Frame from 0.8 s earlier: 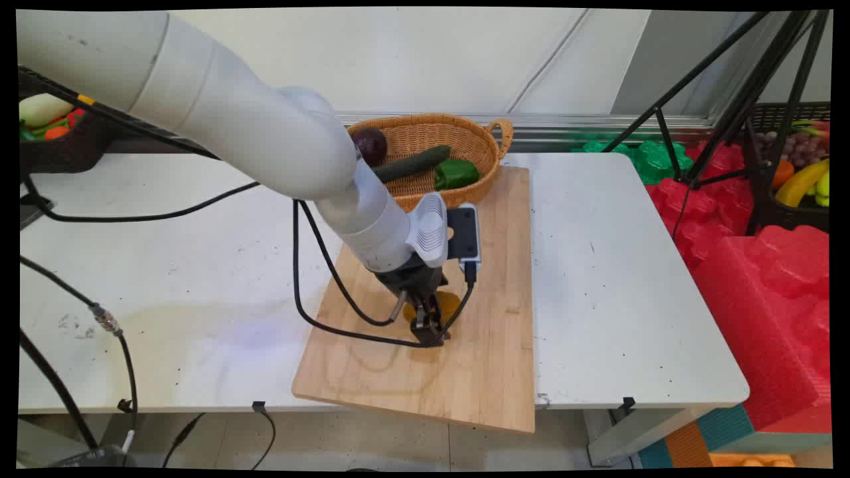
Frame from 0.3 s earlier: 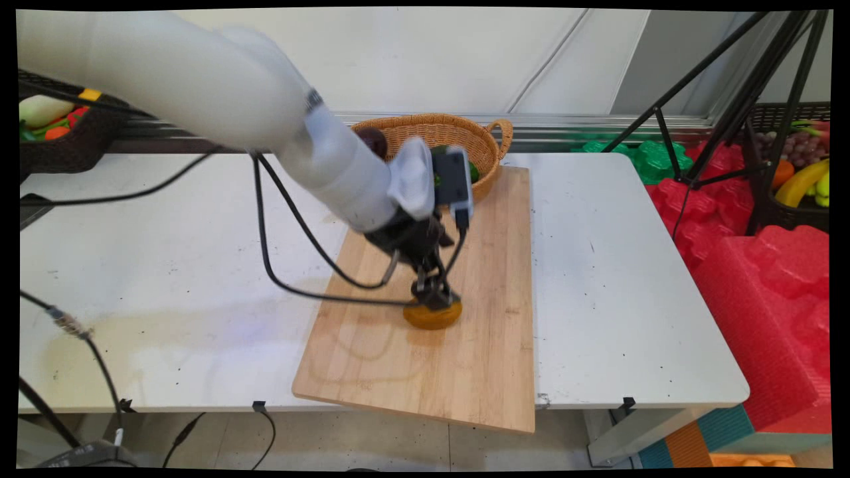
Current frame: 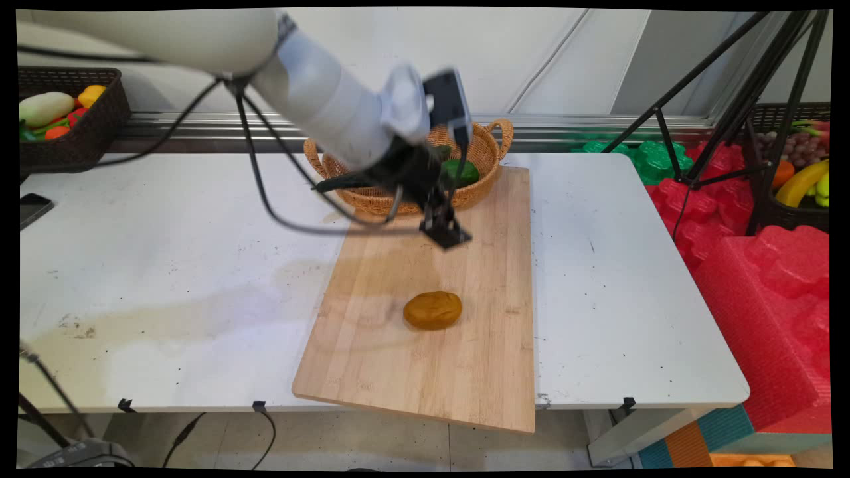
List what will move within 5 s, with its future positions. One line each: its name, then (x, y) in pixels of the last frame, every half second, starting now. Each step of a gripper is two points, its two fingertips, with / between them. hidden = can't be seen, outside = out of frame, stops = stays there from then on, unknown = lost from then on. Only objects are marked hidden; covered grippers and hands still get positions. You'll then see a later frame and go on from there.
long dark green cucumber: (385, 173) (385, 173) (385, 173) (385, 173) (385, 173) (385, 173) (381, 165) (379, 135) (385, 135) (384, 179) (390, 214)
black robot gripper: (456, 246)/(450, 210) (464, 173)/(454, 147) (449, 139)/(436, 117) (421, 149)/(407, 126) (404, 171)/(389, 146) (394, 181)/(384, 162) (384, 171)/(377, 158) (380, 143)/(373, 129) (382, 150)/(376, 134) (382, 194)/(375, 177) (387, 230)/(380, 213)

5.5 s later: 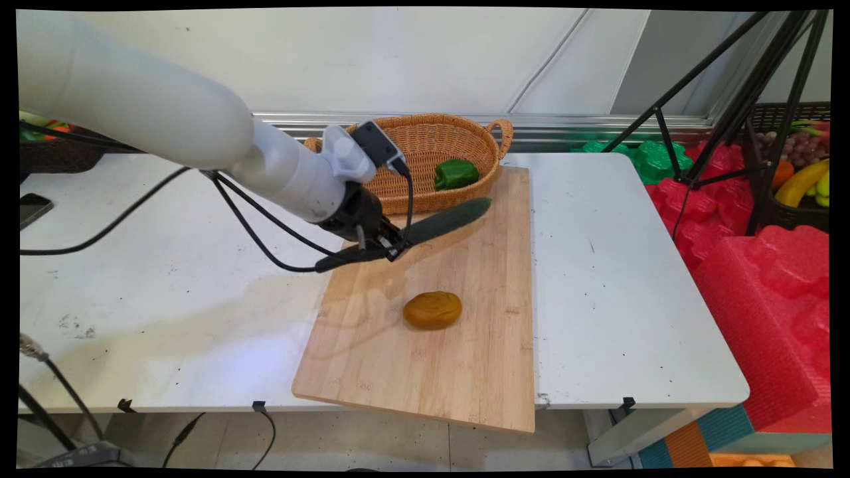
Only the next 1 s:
long dark green cucumber: (404, 236) (410, 254) (409, 263)
black robot gripper: (401, 252)/(393, 235) (406, 269)/(398, 251) (408, 285)/(390, 252)

